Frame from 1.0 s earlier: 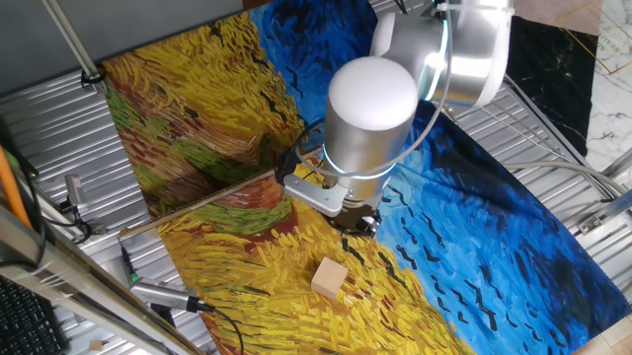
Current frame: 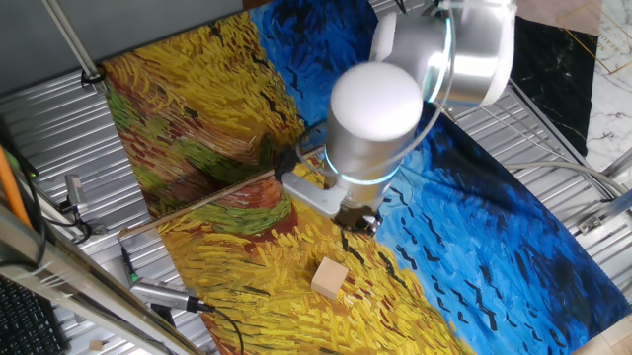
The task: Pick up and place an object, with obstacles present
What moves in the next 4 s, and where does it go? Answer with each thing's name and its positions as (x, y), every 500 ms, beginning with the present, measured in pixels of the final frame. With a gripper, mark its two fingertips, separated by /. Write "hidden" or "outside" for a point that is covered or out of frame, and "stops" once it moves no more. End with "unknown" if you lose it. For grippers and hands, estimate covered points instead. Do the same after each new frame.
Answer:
gripper: (345, 225)/(345, 225) (333, 193)/(333, 193) (296, 161)/(296, 161) (272, 151)/(272, 151) (273, 151)/(273, 151) (266, 140)/(266, 140) (241, 102)/(241, 102) (232, 88)/(232, 88) (232, 89)/(232, 89)

